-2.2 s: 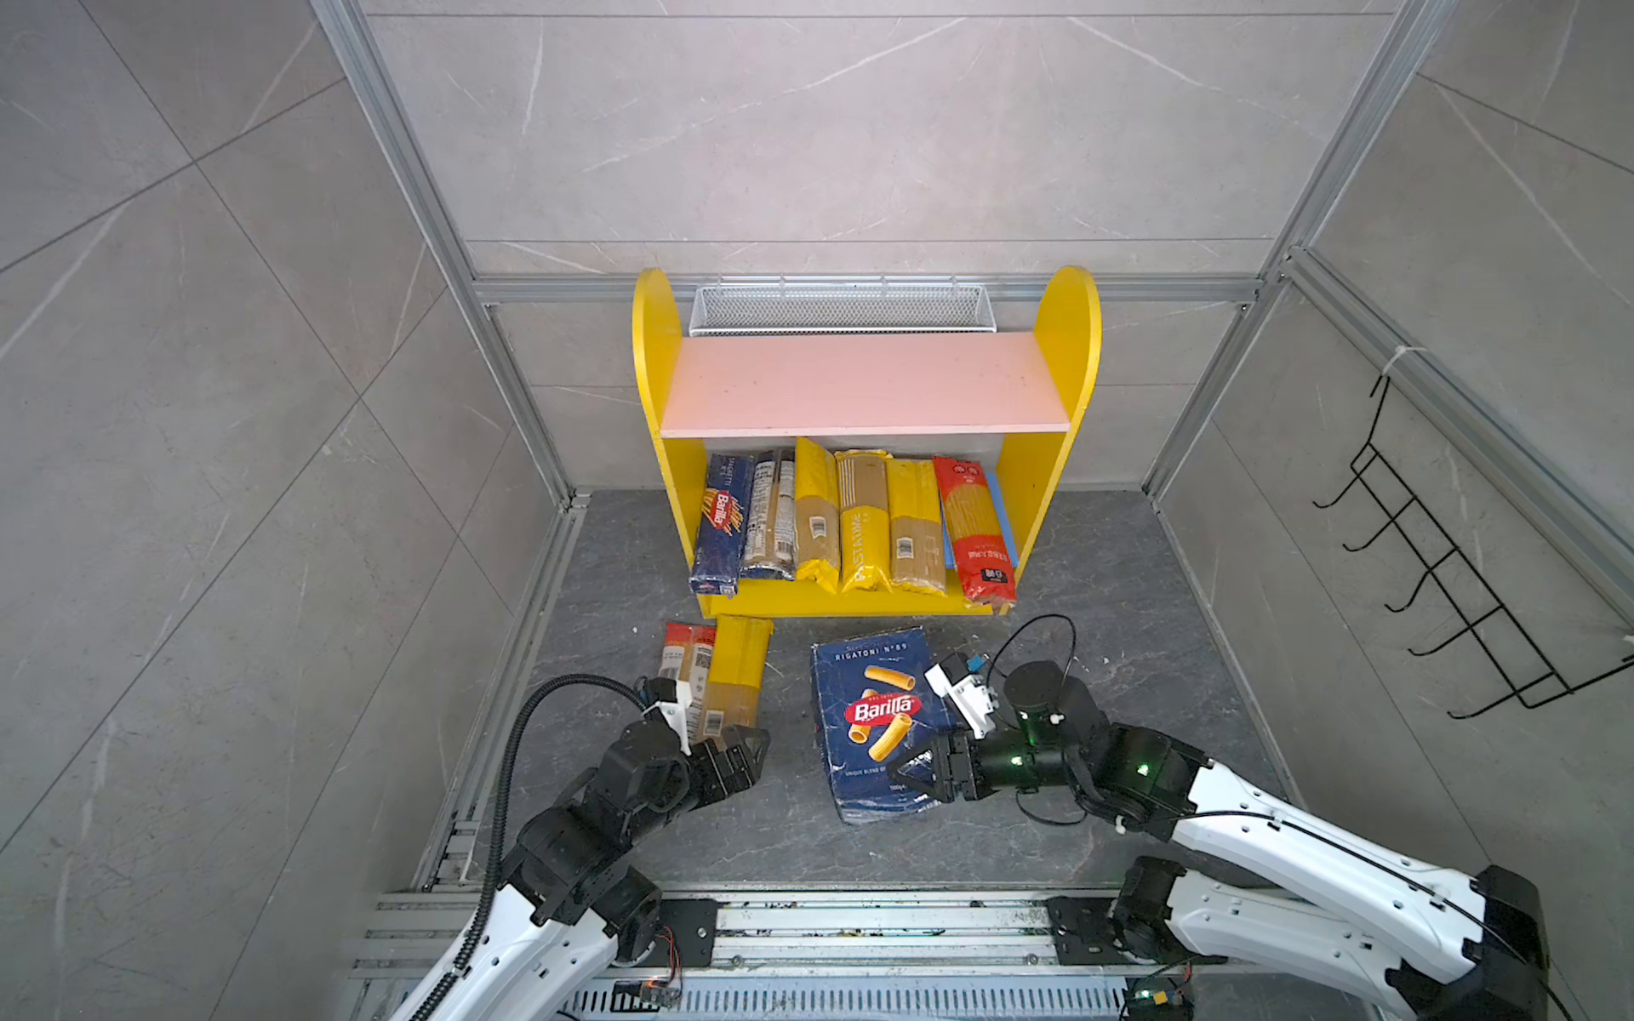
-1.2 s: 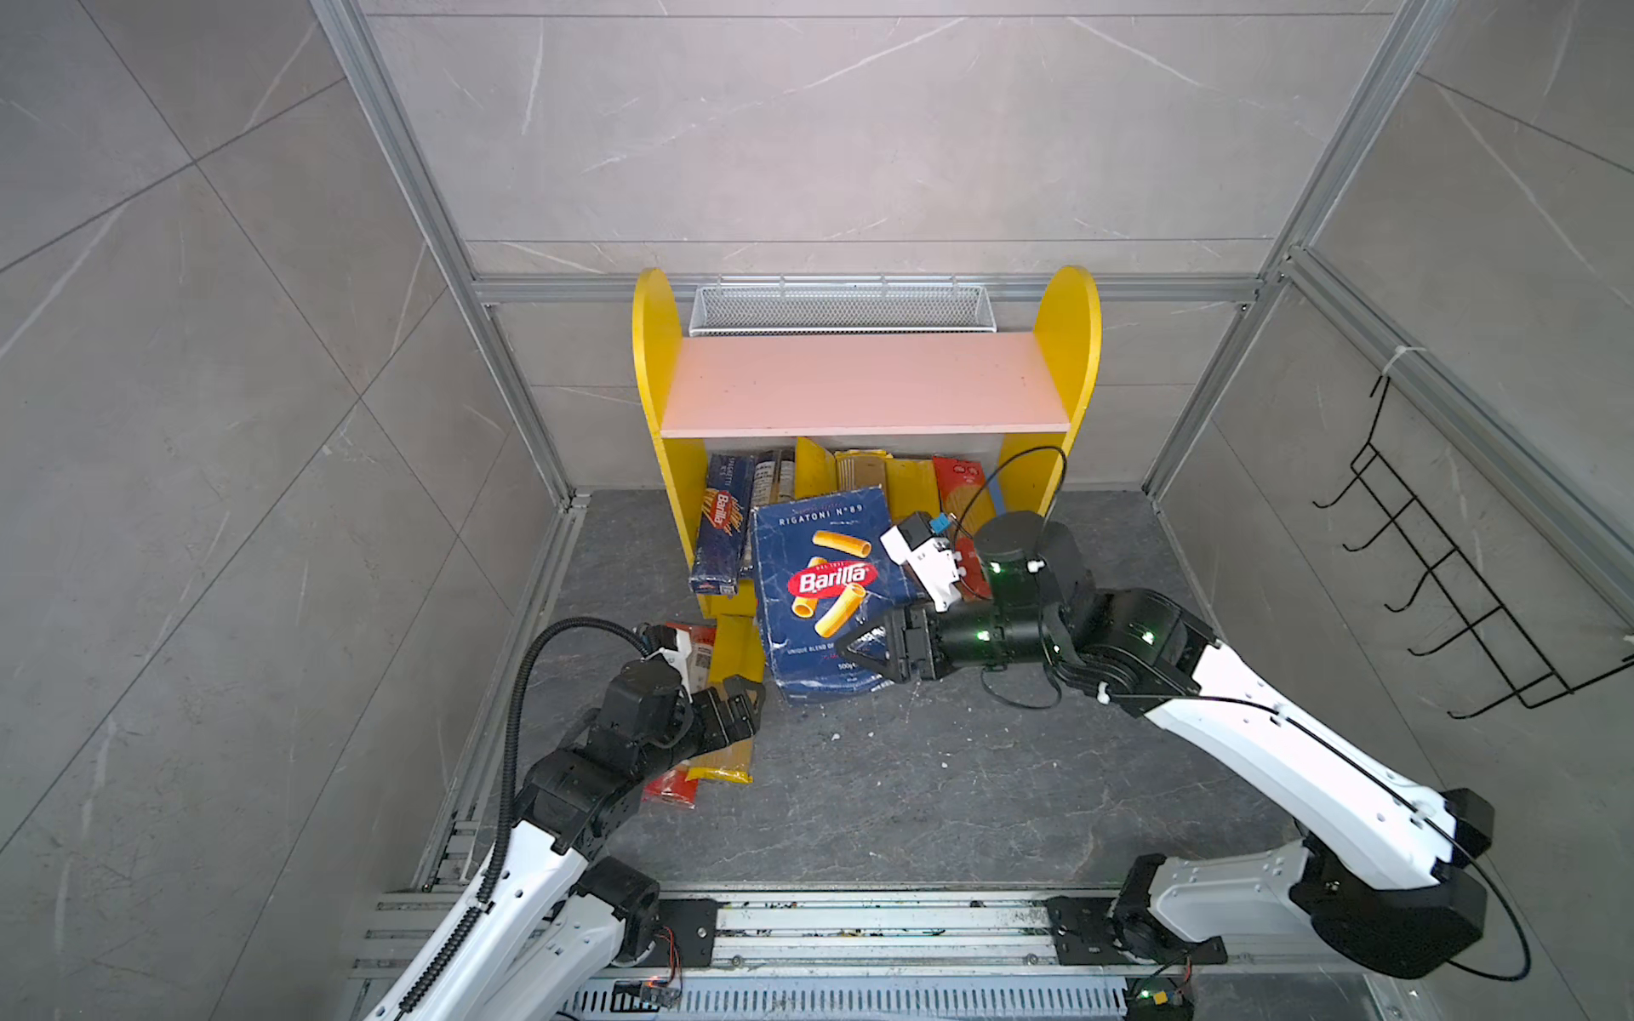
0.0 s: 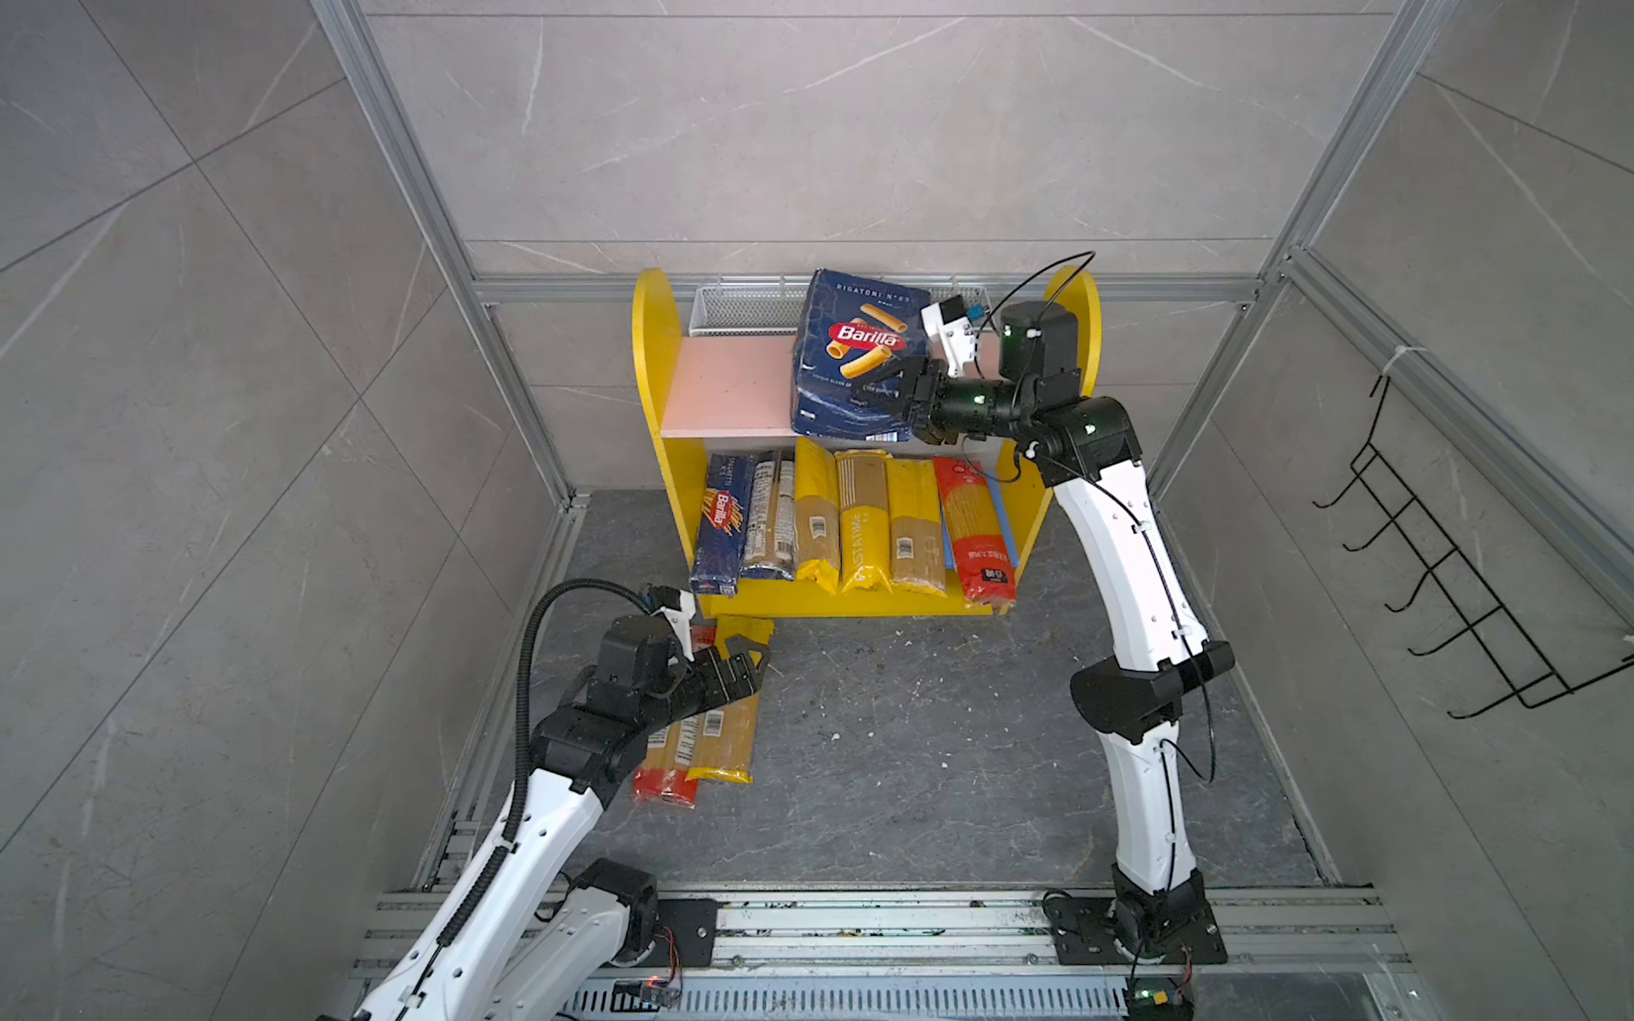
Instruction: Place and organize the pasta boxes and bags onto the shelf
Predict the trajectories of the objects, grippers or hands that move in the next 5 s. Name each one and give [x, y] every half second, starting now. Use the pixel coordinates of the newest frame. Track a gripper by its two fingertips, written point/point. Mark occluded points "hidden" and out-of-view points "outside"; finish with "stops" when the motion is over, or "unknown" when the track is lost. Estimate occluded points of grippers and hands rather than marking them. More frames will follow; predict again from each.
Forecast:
robot's left gripper: [714, 674]/[768, 653] [723, 668]/[776, 649] [726, 667]/[779, 648] [712, 678]/[766, 657] [695, 731]/[747, 701] [691, 755]/[741, 722] [693, 774]/[741, 739] [693, 781]/[741, 746] [682, 774]/[734, 741] [685, 762]/[739, 731] [709, 749]/[764, 725]
robot's right gripper: [855, 388]/[876, 405] [864, 379]/[899, 401] [919, 388]/[970, 404] [938, 461]/[989, 470] [973, 565]/[1022, 566] [983, 670]/[1032, 670] [982, 727]/[1031, 728] [953, 753]/[1005, 750] [907, 770]/[961, 758] [884, 755]/[938, 743] [887, 752]/[942, 739]

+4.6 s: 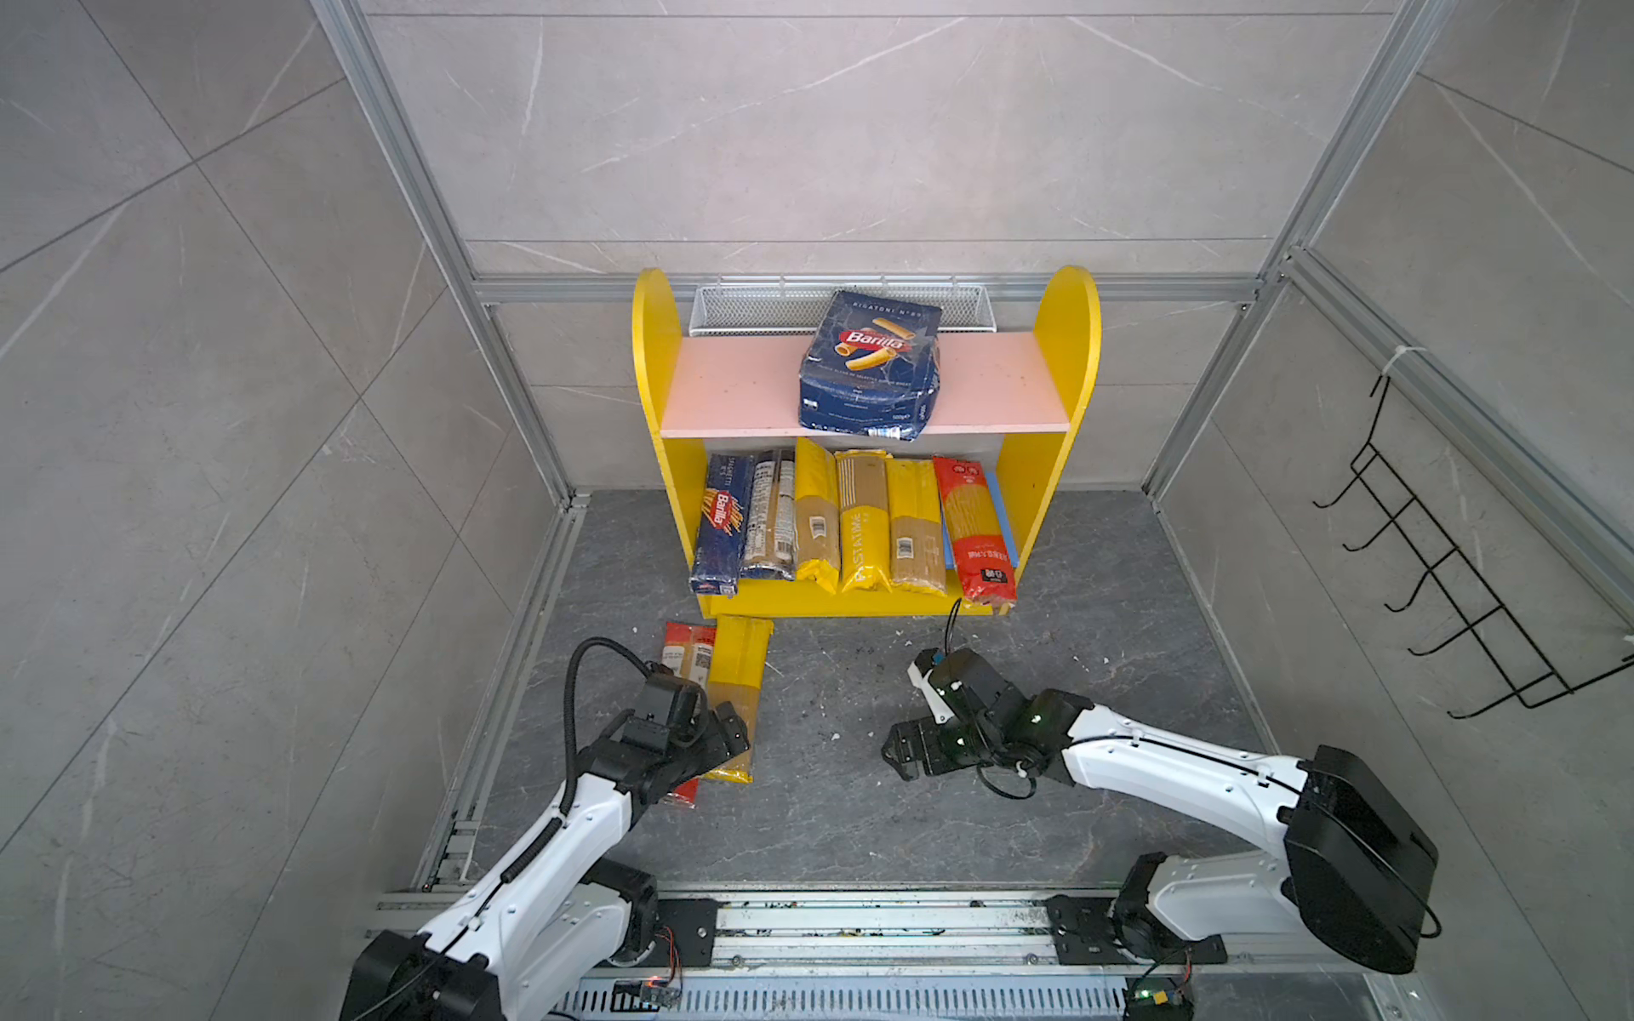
yellow spaghetti bag: [730, 699] [738, 697] [761, 697] [823, 695] [850, 695] [854, 696] [858, 697] [858, 697] [856, 696] [850, 694] [869, 718]
robot's left gripper: [689, 758]/[742, 728] [713, 747]/[766, 725] [748, 743]/[785, 735] [817, 735]/[840, 733] [848, 742]/[894, 740] [811, 758]/[870, 756] [720, 769]/[784, 758] [684, 786]/[747, 772] stops
robot's right gripper: [884, 754]/[938, 741] [889, 751]/[944, 737] [904, 755]/[960, 741] [936, 769]/[993, 756] [947, 776]/[1007, 765] [935, 778]/[997, 765] [865, 777]/[928, 757] [834, 763]/[897, 750] [826, 747]/[887, 739] [835, 743]/[869, 741] [860, 769]/[893, 766]

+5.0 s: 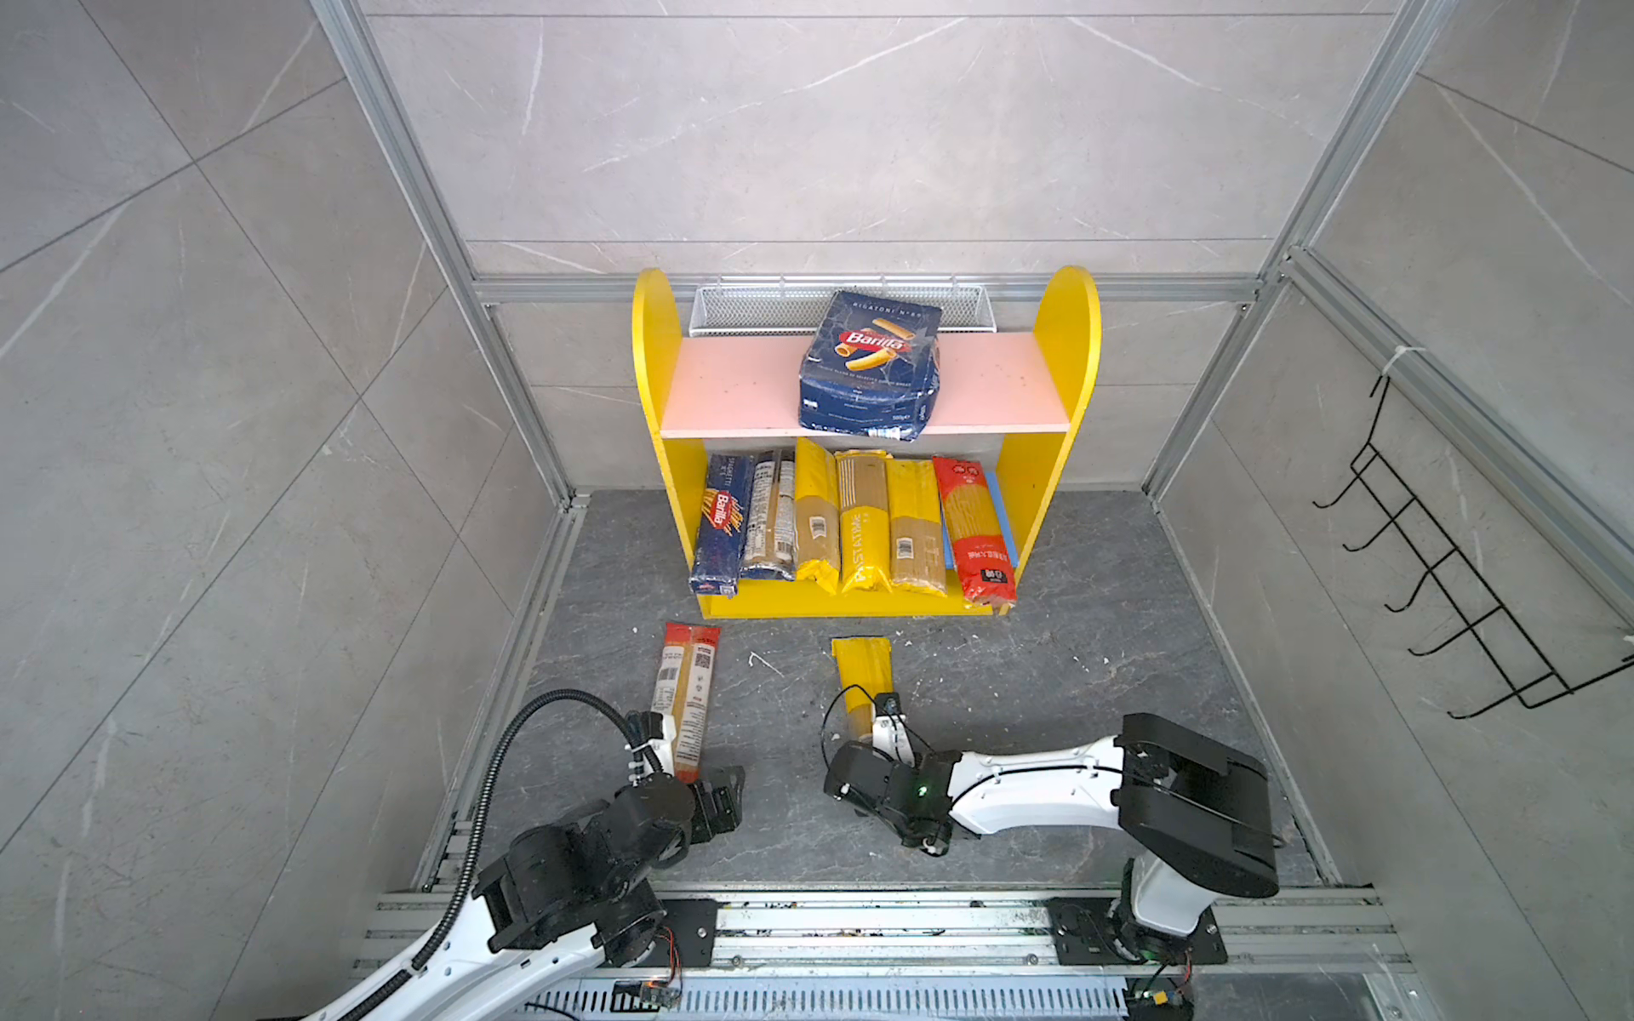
yellow spaghetti bag: [871, 720] [892, 742] [894, 750] [902, 741] [932, 724] [973, 661] [1011, 570] [1016, 462] [1017, 385] [1004, 369] [999, 371]
robot's left gripper: [676, 787]/[741, 773] [688, 778]/[754, 766] [701, 765]/[768, 753] [710, 748]/[778, 738] [721, 719]/[792, 710] [740, 678]/[813, 673] [753, 667]/[822, 661] [766, 651]/[834, 645] [739, 636]/[805, 626] [724, 637]/[789, 624] [727, 639]/[791, 626]
robot's right gripper: [862, 770]/[895, 767] [894, 791]/[927, 787] [893, 799]/[923, 797] [906, 788]/[932, 789] [942, 774]/[966, 775] [990, 724]/[1012, 722] [1017, 652]/[1043, 648] [1016, 540]/[1050, 538] [1018, 418]/[1046, 431] [996, 404]/[1021, 418] [996, 405]/[1022, 417]

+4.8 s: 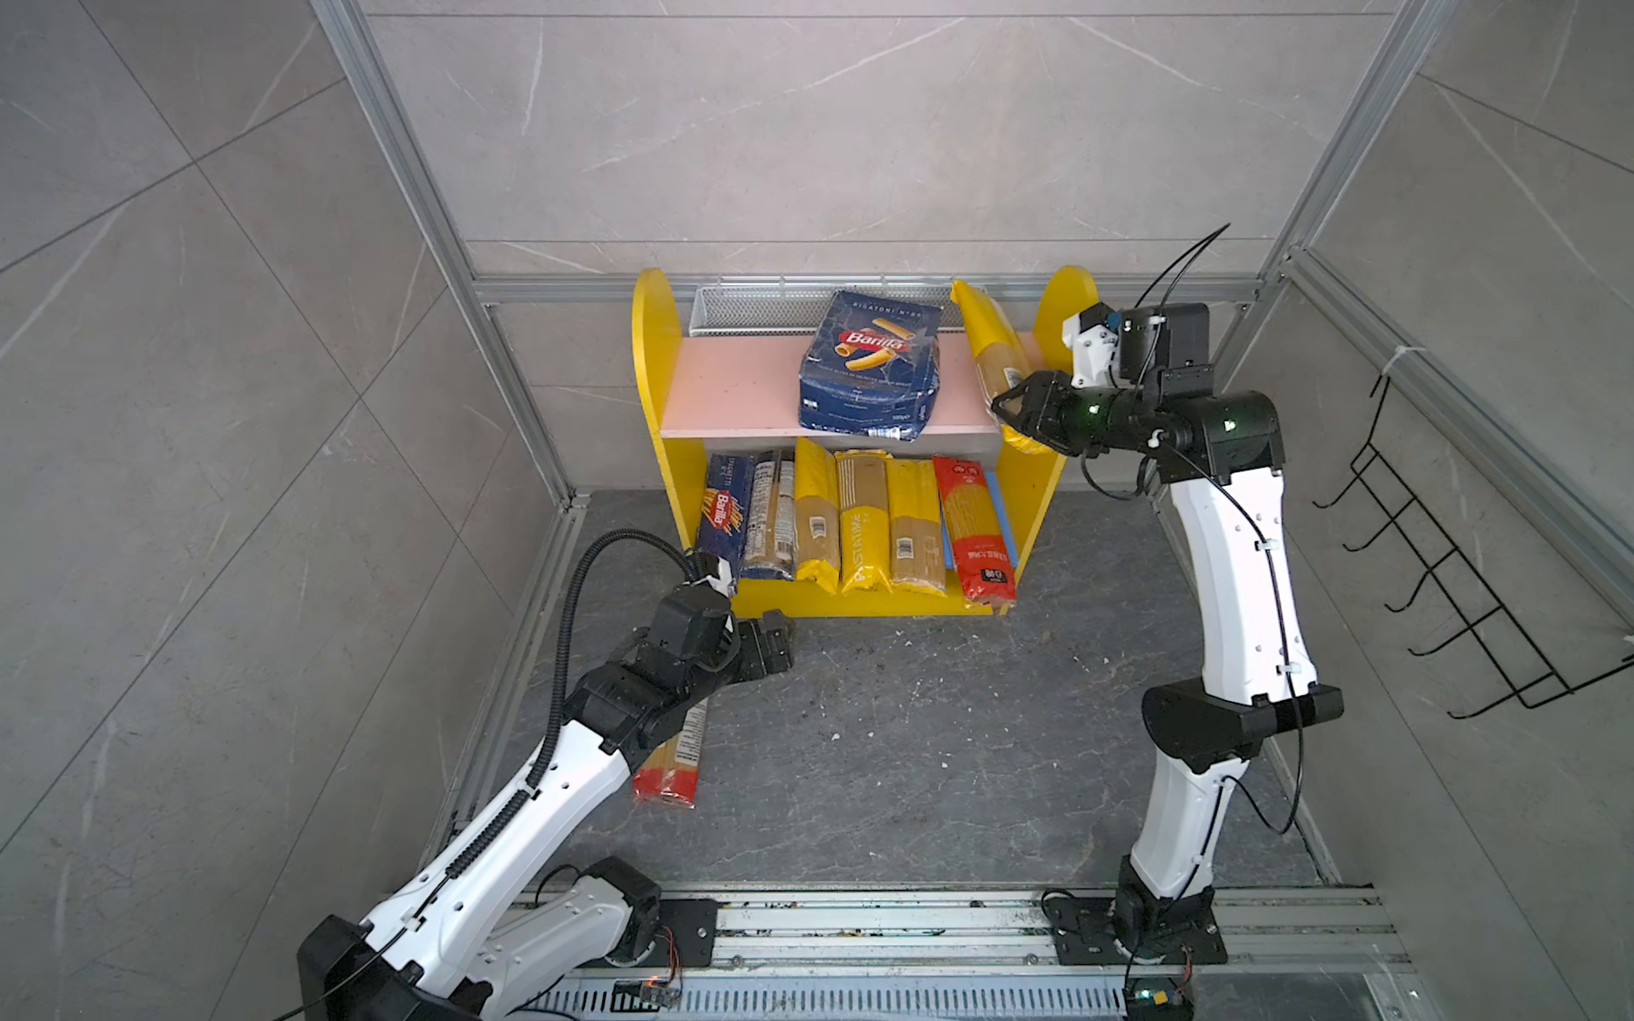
robot's left gripper: [727, 639]/[792, 626] [727, 639]/[791, 626] [709, 648]/[774, 634] [671, 711]/[736, 688] [656, 761]/[718, 728] [637, 780]/[697, 739] [654, 775]/[714, 739] [683, 763]/[747, 736] [669, 775]/[731, 746] [676, 757]/[725, 732] [683, 753]/[717, 735]
robot's right gripper: [996, 405]/[1022, 417] [991, 397]/[1033, 414] [995, 387]/[1044, 404] [1043, 440]/[1113, 449] [1046, 591]/[1105, 592] [1034, 640]/[1089, 638] [1026, 657]/[1079, 653] [1016, 661]/[1069, 658] [1017, 665]/[1069, 661] [1027, 679]/[1079, 674] [1030, 684]/[1082, 678]

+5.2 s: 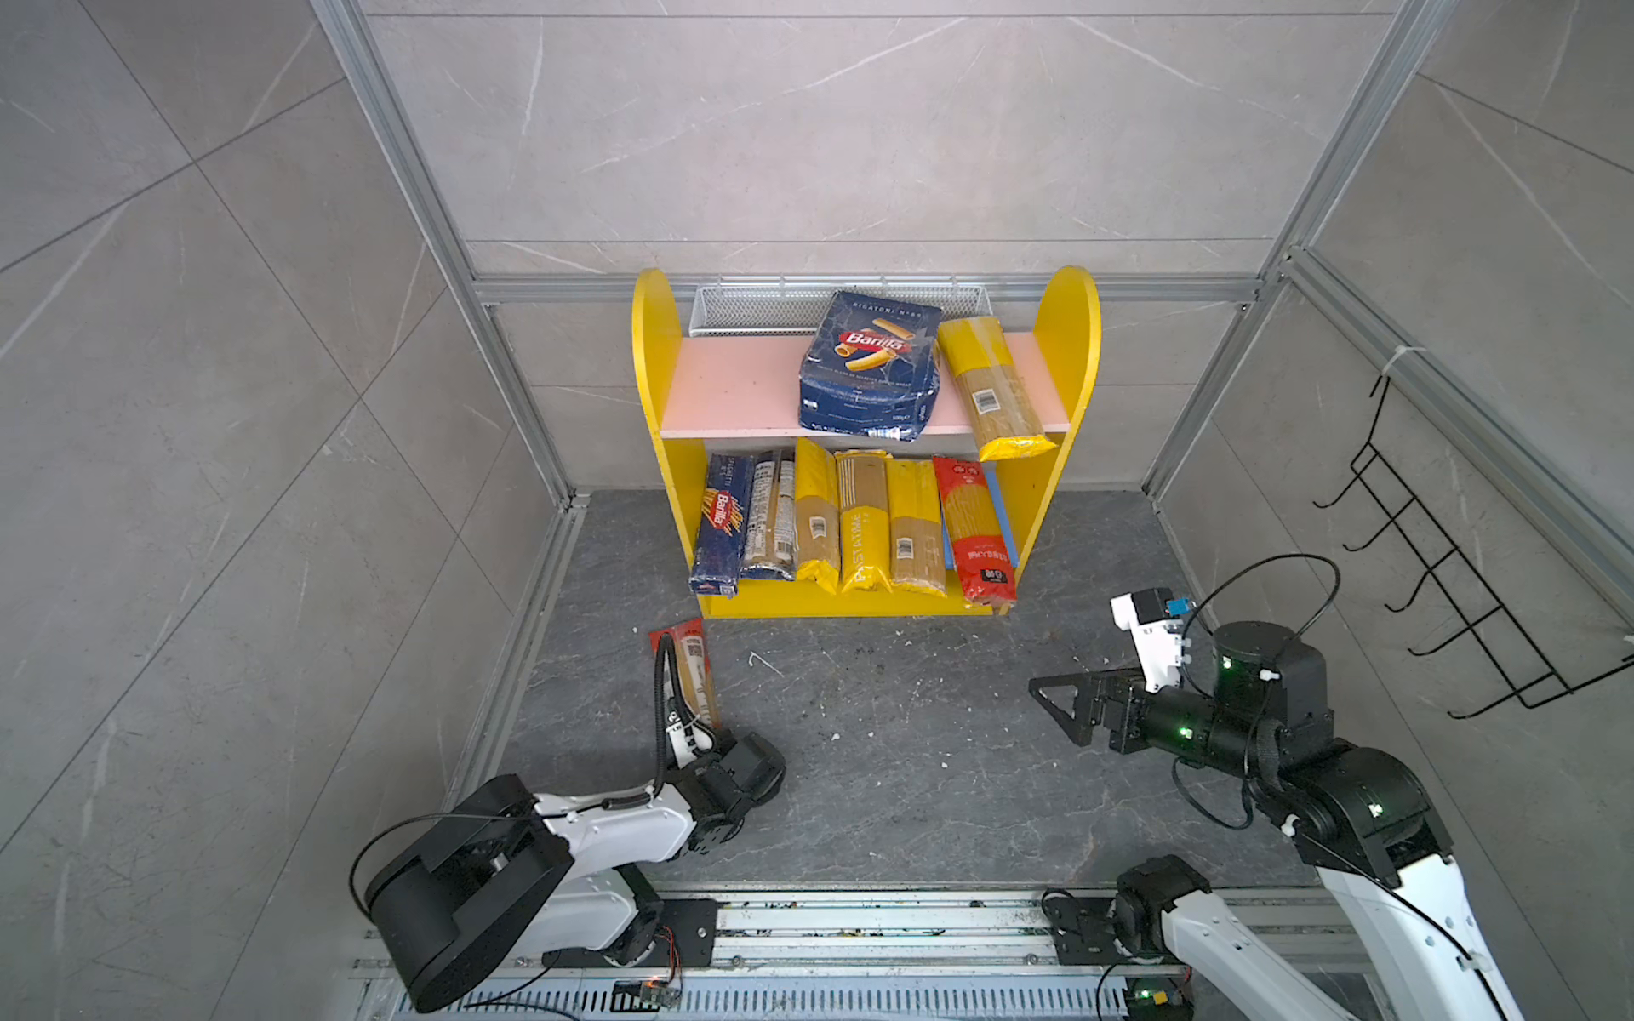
red spaghetti bag: [694, 710] [697, 728] [693, 736] [696, 725] [703, 725] [711, 719] [717, 706] [713, 681] [707, 655] [705, 616] [714, 560]
robot's left gripper: [686, 756]/[718, 738] [689, 779]/[717, 765] [691, 776]/[717, 767] [684, 765]/[709, 759] [686, 766]/[710, 762] [692, 765]/[716, 763] [691, 753]/[714, 752] [686, 728]/[710, 729] [674, 700]/[699, 703] [671, 668]/[698, 672] [673, 615]/[701, 620]
robot's right gripper: [1030, 684]/[1082, 678] [1006, 697]/[1054, 698] [982, 688]/[1028, 694] [971, 676]/[1015, 684] [970, 657]/[1013, 665] [971, 650]/[1013, 657] [974, 635]/[1016, 642] [947, 632]/[992, 636] [912, 612]/[960, 613] [901, 586]/[949, 588] [898, 571]/[946, 569]

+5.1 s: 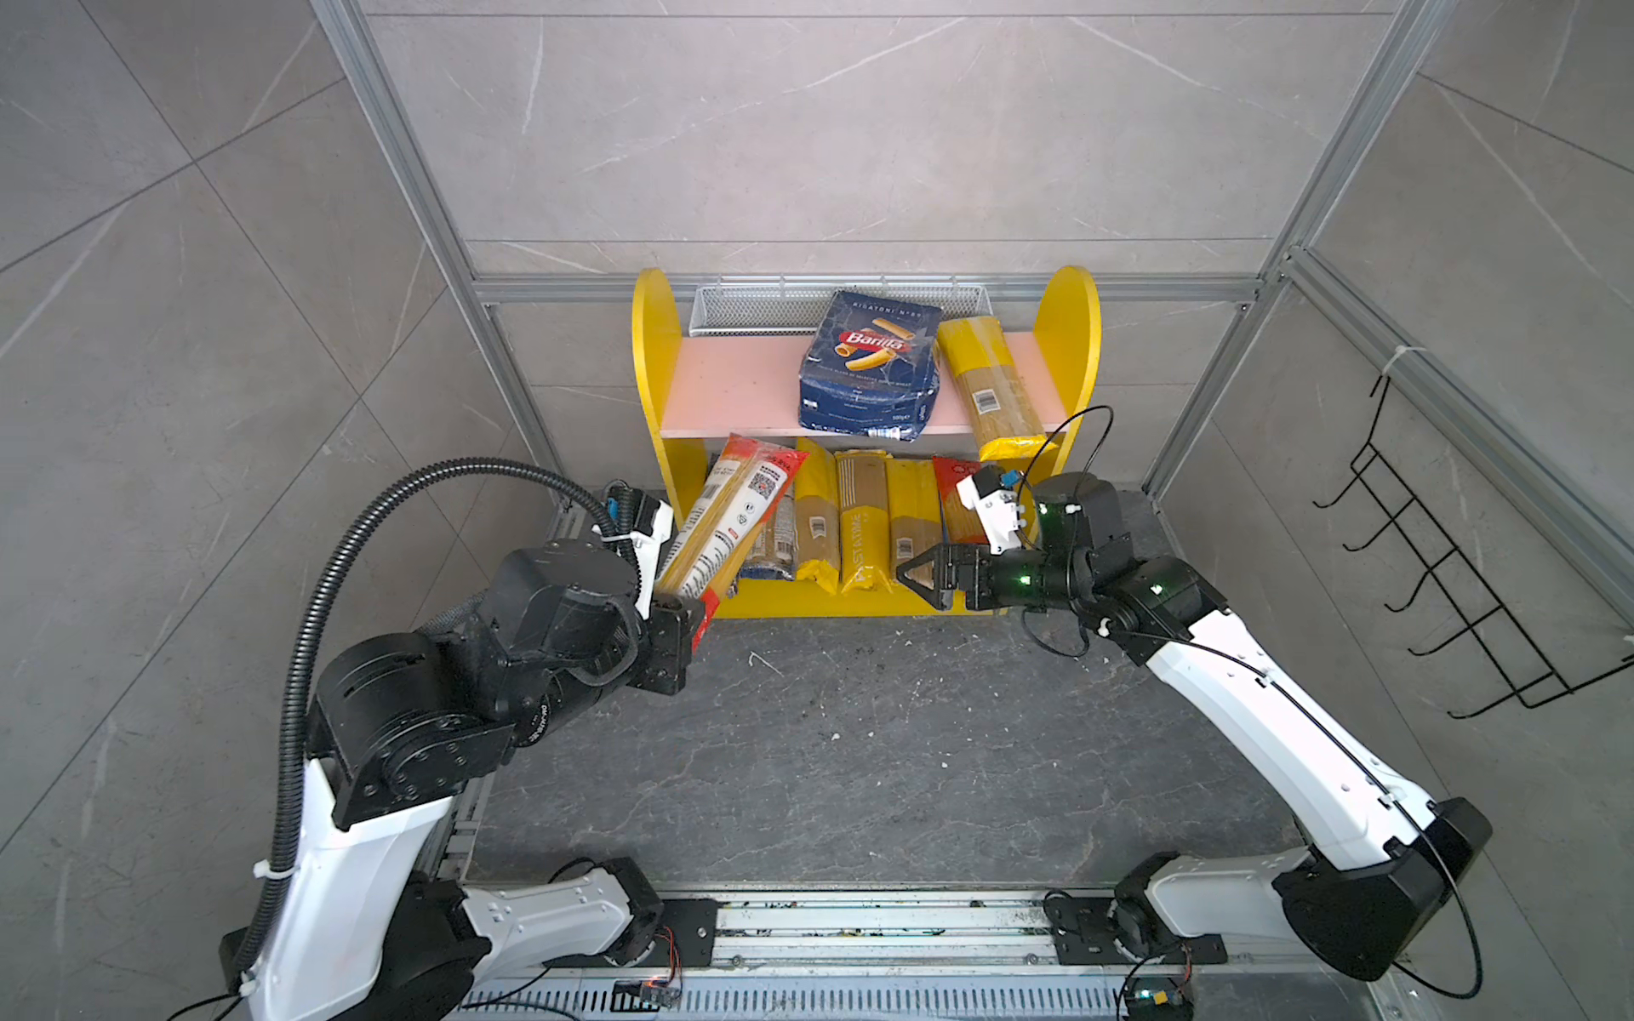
red spaghetti bag: [717, 544] [726, 462] [686, 451] [714, 413] [728, 391] stops
robot's left gripper: [674, 604]/[702, 609] [679, 522]/[709, 527] [668, 494]/[694, 492] [690, 451]/[714, 448] [707, 428]/[729, 425] [695, 399]/[755, 389] [671, 412]/[747, 402] [631, 540]/[709, 530] [639, 645]/[709, 629] [626, 661]/[693, 646] [609, 651]/[676, 641]
robot's right gripper: [898, 573]/[946, 571] [899, 573]/[947, 569] [904, 577]/[954, 568] [913, 574]/[964, 565] [922, 572]/[973, 565] [925, 571]/[978, 565] [928, 572]/[980, 566] [964, 599]/[1020, 591] [994, 656]/[1061, 657] [1037, 669]/[1111, 681] [1037, 658]/[1109, 668]

